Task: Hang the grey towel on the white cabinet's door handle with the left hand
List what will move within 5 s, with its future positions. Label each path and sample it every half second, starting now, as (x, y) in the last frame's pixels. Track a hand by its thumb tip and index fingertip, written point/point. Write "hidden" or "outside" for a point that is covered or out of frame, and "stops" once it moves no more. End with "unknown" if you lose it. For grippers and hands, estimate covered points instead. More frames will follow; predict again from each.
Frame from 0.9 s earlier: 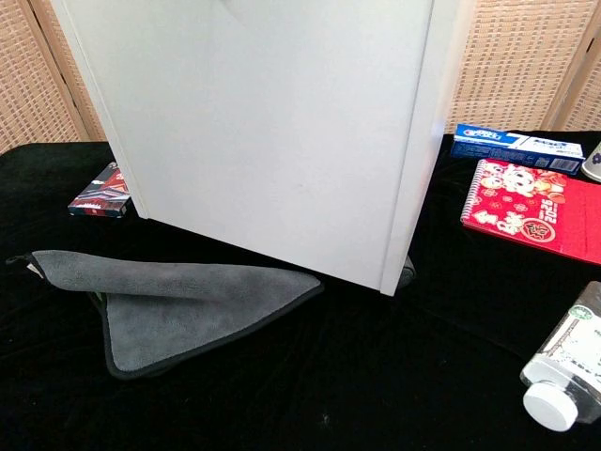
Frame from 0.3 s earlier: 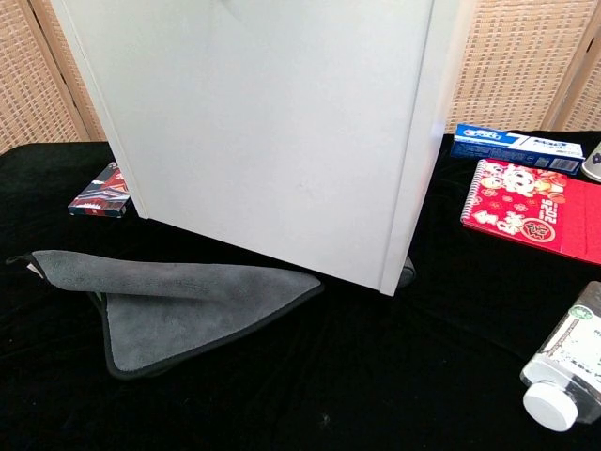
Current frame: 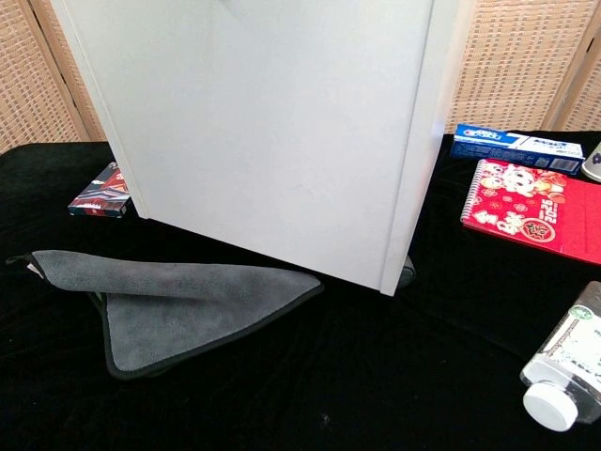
grey towel: (173, 304) (173, 304) (173, 304) (175, 307) (170, 277) (193, 232) (267, 225) (286, 227) (289, 229) (279, 229) (261, 237)
left robot hand: outside (25, 291)/(72, 220) (65, 302)/(103, 246) (80, 288)/(100, 258) (83, 212)/(98, 190) (116, 133)/(133, 119) (206, 92)/(225, 81) (245, 81)/(266, 72) (258, 85)/(278, 77) (250, 95)/(268, 87) (203, 116)/(269, 64)

